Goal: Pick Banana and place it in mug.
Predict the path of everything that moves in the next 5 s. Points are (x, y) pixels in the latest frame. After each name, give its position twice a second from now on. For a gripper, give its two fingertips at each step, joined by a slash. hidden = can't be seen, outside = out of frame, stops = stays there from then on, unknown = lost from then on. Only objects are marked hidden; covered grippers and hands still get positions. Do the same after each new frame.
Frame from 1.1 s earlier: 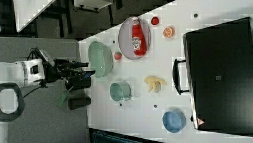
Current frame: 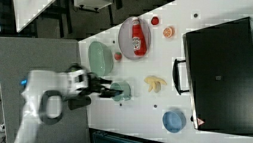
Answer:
yellow peeled toy banana: (155, 83) (155, 83) (155, 83) (155, 83) (144, 83) (129, 83) (115, 82) (105, 87) (95, 93) (100, 90) (107, 89)
black robot gripper: (123, 92)/(112, 82) (140, 86)/(133, 81) (154, 83)/(150, 81) (163, 84)/(157, 82) (152, 84)/(147, 83) (138, 84)/(132, 83) (123, 85)/(118, 84) (112, 91)/(108, 90) (102, 97)/(98, 96) (107, 94)/(104, 93) (112, 92)/(110, 91)

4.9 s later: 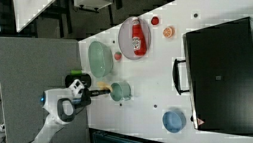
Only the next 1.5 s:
yellow peeled toy banana: (105, 88) (116, 91) (119, 93) (119, 93)
black robot gripper: (110, 91)/(108, 90) (119, 96)/(116, 94) (112, 93)/(107, 89) (100, 87)/(92, 80)

